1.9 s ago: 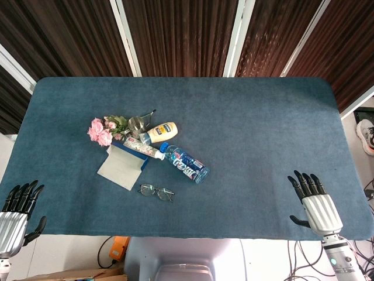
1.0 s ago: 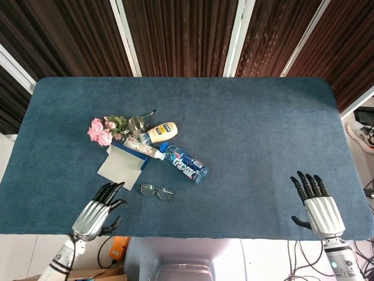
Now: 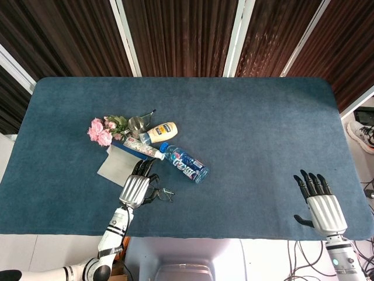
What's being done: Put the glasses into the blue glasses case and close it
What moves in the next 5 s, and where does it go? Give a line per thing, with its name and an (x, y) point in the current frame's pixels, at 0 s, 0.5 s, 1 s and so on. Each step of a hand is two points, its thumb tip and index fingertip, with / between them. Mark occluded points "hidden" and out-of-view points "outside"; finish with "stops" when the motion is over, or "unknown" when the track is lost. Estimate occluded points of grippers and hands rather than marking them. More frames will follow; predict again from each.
thin-framed glasses: (157, 192) (157, 192) (156, 191) (153, 191) (146, 184) (131, 164) (122, 154) (123, 155) (124, 156) (124, 159) (125, 159)
left robot hand: (157, 190)/(158, 181) (159, 190)/(159, 184) (157, 190)/(157, 186) (153, 190)/(154, 186) (145, 183)/(146, 179) (131, 163)/(131, 159) (122, 152)/(123, 148) (122, 153)/(123, 149) (123, 157)/(124, 152) stops

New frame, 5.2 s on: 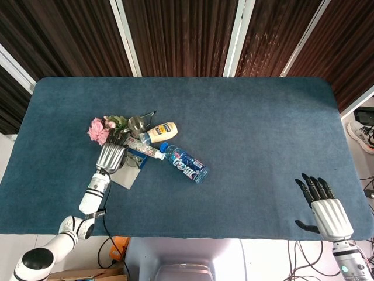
thin-framed glasses: (125, 159) (126, 157) (125, 159) (125, 159) (125, 159) (125, 159) (125, 159) (125, 157) (125, 157) (128, 155) (135, 150)
blue glasses case: (122, 164) (122, 164) (122, 164) (122, 164) (122, 164) (122, 164) (122, 164) (122, 162) (122, 162) (125, 160) (132, 154)
small metal pitcher: (137, 125) (137, 125) (137, 125) (137, 125) (137, 125) (137, 125) (137, 125) (137, 124) (137, 124) (139, 122) (141, 117)
toothpaste tube: (144, 148) (144, 148) (144, 148) (144, 148) (144, 148) (144, 148) (144, 148) (144, 148) (144, 148) (144, 146) (150, 140)
blue drink bottle: (186, 163) (186, 163) (186, 163) (186, 163) (186, 163) (186, 163) (186, 163) (186, 163) (186, 163) (186, 162) (192, 156)
left robot hand: (126, 156)/(127, 152) (126, 156)/(126, 151) (124, 159)/(126, 148) (126, 165)/(130, 143) (103, 183)/(109, 166) (110, 187)/(116, 172) (115, 185)/(119, 171) (115, 183)/(119, 170) (112, 183)/(117, 169) (117, 180)/(123, 169) (127, 172)/(129, 159)
right robot hand: (296, 221)/(296, 180) (295, 221)/(295, 180) (294, 222)/(294, 180) (293, 223)/(291, 182) (290, 225)/(287, 184) (289, 225)/(286, 184) (290, 224)/(288, 183) (290, 224)/(288, 183) (290, 224)/(288, 183) (291, 224)/(288, 183) (292, 223)/(290, 181)

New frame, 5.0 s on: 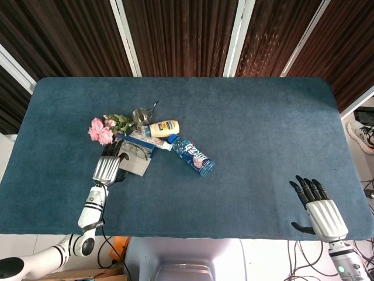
thin-framed glasses: (135, 150) (136, 149) (138, 148) (136, 149) (134, 157) (128, 167) (123, 160) (123, 158) (123, 156) hidden hidden
blue glasses case: (132, 154) (136, 148) (138, 145) (137, 146) (134, 158) (127, 169) (122, 163) (122, 158) (120, 155) stops
left robot hand: (127, 172)/(129, 159) (134, 162)/(131, 146) (136, 158)/(133, 144) (134, 160)/(134, 152) (128, 170)/(129, 165) (119, 182)/(120, 176) (119, 174)/(120, 169) (122, 167)/(122, 162) (119, 160)/(119, 155) (113, 156)/(114, 150) (119, 155)/(119, 137)
right robot hand: (292, 223)/(290, 181) (293, 222)/(292, 180) (296, 220)/(296, 178) (294, 221)/(293, 180) (290, 224)/(287, 183) (288, 226)/(284, 186) (288, 225)/(284, 185) (288, 225)/(284, 184) stops

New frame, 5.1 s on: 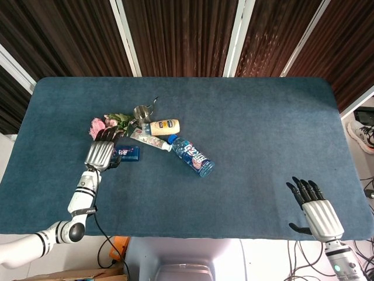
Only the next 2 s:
left robot hand: (121, 155)/(121, 134) (117, 160)/(118, 139) (115, 160)/(116, 141) (112, 165)/(113, 139) (88, 186)/(90, 155)

